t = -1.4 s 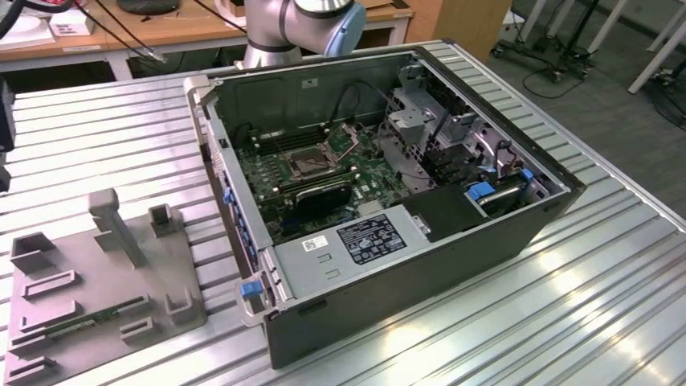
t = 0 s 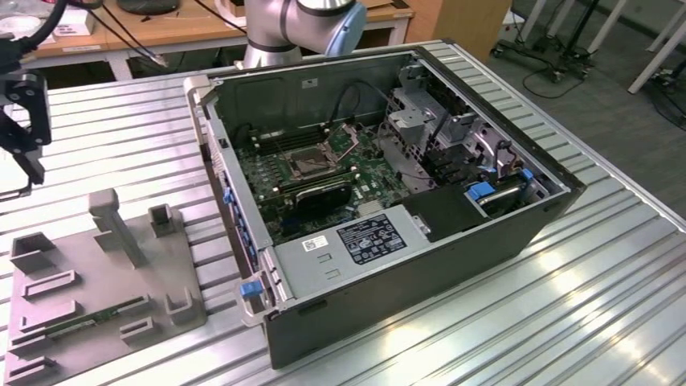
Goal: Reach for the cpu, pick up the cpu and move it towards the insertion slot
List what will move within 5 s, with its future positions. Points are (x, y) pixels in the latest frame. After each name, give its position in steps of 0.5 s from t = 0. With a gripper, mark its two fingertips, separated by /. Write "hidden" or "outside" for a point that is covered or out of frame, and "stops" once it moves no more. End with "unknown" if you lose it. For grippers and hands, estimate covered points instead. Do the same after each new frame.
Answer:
square silver CPU chip: (2, 186) (14, 183) (26, 180) (38, 177) (49, 175) (59, 173) (71, 170) (76, 169) (79, 168) (83, 167) (92, 165)
gripper: (40, 177)/outside (52, 175)/outside (63, 173)/(6, 185) (74, 170)/(18, 182) (85, 168)/(31, 180) (96, 166)/(42, 177) (106, 164)/(53, 175) (110, 163)/(58, 174) (111, 163)/(59, 174) (115, 162)/(64, 173) (123, 160)/(73, 171)

